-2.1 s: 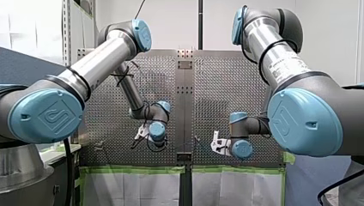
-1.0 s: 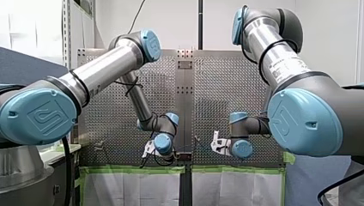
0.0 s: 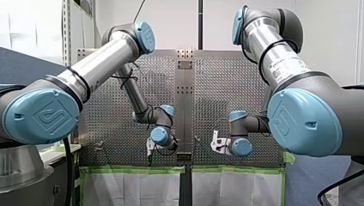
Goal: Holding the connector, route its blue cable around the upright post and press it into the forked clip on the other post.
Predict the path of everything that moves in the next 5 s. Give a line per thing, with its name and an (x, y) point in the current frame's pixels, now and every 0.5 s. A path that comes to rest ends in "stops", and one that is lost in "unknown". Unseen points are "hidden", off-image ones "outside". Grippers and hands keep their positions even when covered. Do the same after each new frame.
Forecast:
robot's left gripper: (175, 146) (175, 142) (173, 144) (178, 142) (178, 142) (178, 141) (178, 141) (181, 142) stops
robot's right gripper: (229, 146) (222, 144) (218, 143) (216, 143) (216, 144) (216, 144) (215, 144) (217, 144) (219, 143) (222, 143) (223, 148)

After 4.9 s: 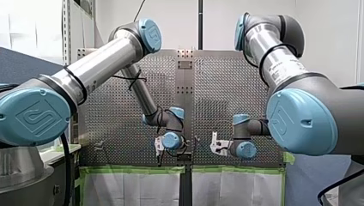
robot's right gripper: (223, 147) (224, 146) (227, 145) (230, 144) (231, 144) (231, 146) (233, 146) (233, 142) stops

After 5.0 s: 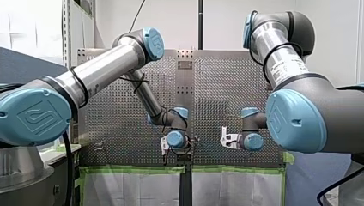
robot's left gripper: (187, 143) (186, 140) (185, 138) (185, 139) (188, 143) (195, 141) (196, 143) (196, 143) (195, 141) (197, 128) (192, 121)

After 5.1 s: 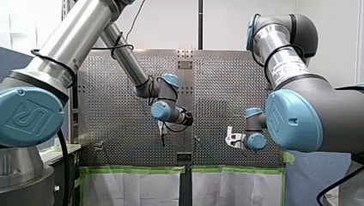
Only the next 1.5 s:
robot's left gripper: (191, 120) (186, 112) (178, 109) unknown

